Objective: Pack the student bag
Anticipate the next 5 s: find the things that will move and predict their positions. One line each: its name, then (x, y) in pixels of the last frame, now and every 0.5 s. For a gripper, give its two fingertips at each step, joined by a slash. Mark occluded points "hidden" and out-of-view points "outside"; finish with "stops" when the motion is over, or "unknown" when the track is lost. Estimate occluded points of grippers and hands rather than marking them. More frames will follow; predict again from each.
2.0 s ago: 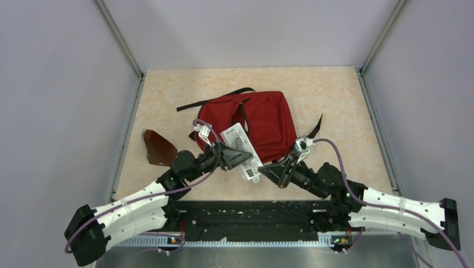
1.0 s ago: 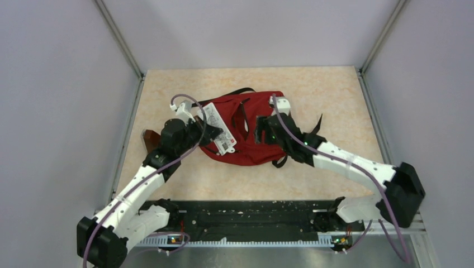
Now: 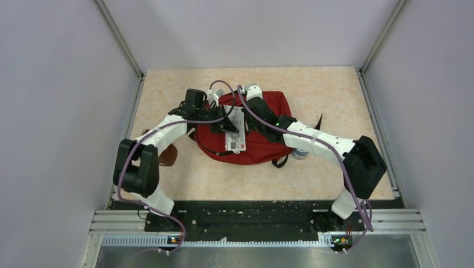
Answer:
flat white stationery packet: (235, 130) (239, 131) (241, 127) (239, 130) (239, 131) (241, 133) (243, 133) (246, 131) (250, 129) hidden hidden
robot's left gripper: (238, 131)/(238, 131) (245, 137)/(245, 137) (246, 129)/(249, 127) (223, 129)/(238, 127) (228, 146)/(237, 143) (236, 147)/(236, 147) (240, 147)/(240, 147) (244, 138)/(244, 138) (244, 125)/(244, 125) (256, 124)/(256, 124) (245, 129)/(252, 125)
robot's right gripper: (250, 118)/(250, 118) (249, 123)/(249, 123) (250, 125)/(250, 125) (251, 124)/(251, 124) (252, 124)/(252, 124) (252, 124)/(252, 124) (248, 123)/(248, 123) (246, 128)/(246, 128) (248, 129)/(248, 129) (250, 128)/(250, 128) (250, 127)/(253, 126)

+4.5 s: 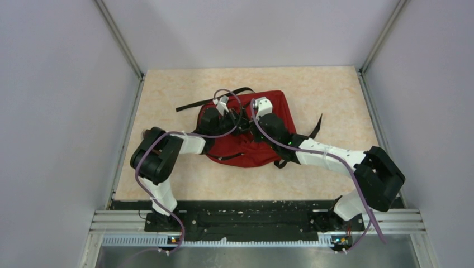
robot's left gripper: (256, 125)/(256, 125) (243, 128)/(251, 124) (217, 135)/(230, 131) (210, 142)/(224, 138) (211, 144)/(225, 140) (204, 144)/(218, 139) (189, 147)/(205, 139) (204, 140)/(204, 140) stops
robot's right gripper: (250, 128)/(250, 128) (249, 128)/(255, 126) (267, 131)/(286, 127) (305, 149)/(325, 155) (296, 148)/(315, 151) (295, 148)/(312, 149) (315, 140)/(329, 142) (287, 119)/(303, 117) (228, 132)/(239, 123) (238, 124)/(249, 116) (236, 118)/(246, 110)

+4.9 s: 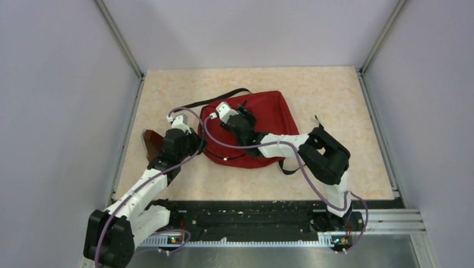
robot's left gripper: (207, 141)/(207, 141) (207, 142)/(207, 142) (207, 143)/(207, 143) (207, 145)/(207, 145) (207, 145)/(207, 145) (207, 145)/(207, 145) (207, 146)/(207, 146) (207, 146)/(207, 146) (205, 147)/(207, 147) (202, 124)/(213, 122) (214, 124)/(224, 120)
robot's right gripper: (236, 120)/(246, 111) (241, 118)/(251, 108) (234, 126)/(250, 112) (231, 114)/(242, 104) (235, 113)/(238, 110) (245, 135)/(247, 134) (241, 135)/(248, 130) (242, 124)/(247, 120) (249, 115)/(257, 110) (245, 94)/(260, 88) (235, 106)/(245, 103)

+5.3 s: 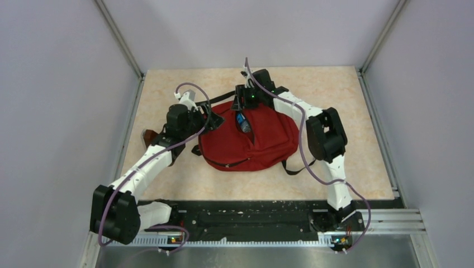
robot's left gripper: (215, 123)/(224, 119) (215, 125)/(224, 122) (215, 127)/(224, 123) (216, 129)/(225, 125) (218, 128)/(227, 123) (225, 119)/(234, 114) (232, 119)/(237, 116) (236, 123)/(237, 122) (235, 125)/(237, 124) (230, 122)/(237, 118) (232, 117)/(240, 112)
robot's right gripper: (231, 109)/(238, 108) (231, 105)/(235, 105) (231, 103)/(234, 103) (234, 106)/(236, 106) (236, 106)/(236, 106) (239, 104)/(240, 104) (232, 102)/(242, 101) (229, 107)/(235, 107) (232, 108)/(232, 108) (237, 107)/(237, 107) (239, 115)/(239, 115)

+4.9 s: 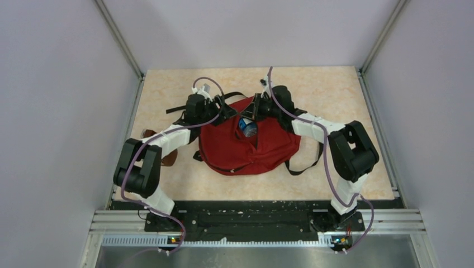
robot's left gripper: (230, 117)/(238, 112) (236, 116)/(241, 113) (238, 115)/(238, 115) (236, 111)/(236, 111) (237, 111)/(237, 111) (237, 111)/(237, 111) (236, 111)/(236, 111) (236, 111)/(236, 111) (237, 111)/(237, 111) (238, 112)/(239, 112) (230, 106)/(237, 102)
robot's right gripper: (240, 114)/(240, 114) (239, 116)/(239, 116) (239, 118)/(239, 118) (247, 122)/(247, 122) (233, 126)/(240, 121) (238, 123)/(245, 115) (234, 126)/(242, 116) (239, 114)/(239, 114) (240, 120)/(240, 120) (242, 124)/(242, 124) (242, 127)/(242, 127)

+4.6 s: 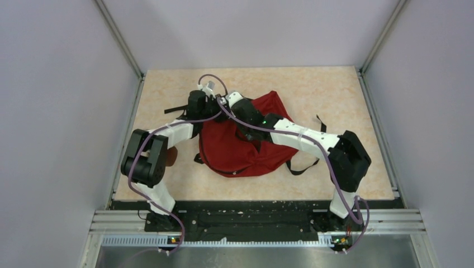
robot's right gripper: (243, 124)/(243, 124) (242, 128)/(242, 128) (240, 126)/(240, 126) (238, 127)/(238, 127) (236, 130)/(239, 129) (234, 133)/(237, 132) (237, 130)/(240, 129) (237, 129)/(240, 128) (238, 126)/(238, 126) (245, 137)/(245, 137) (257, 157)/(257, 157)

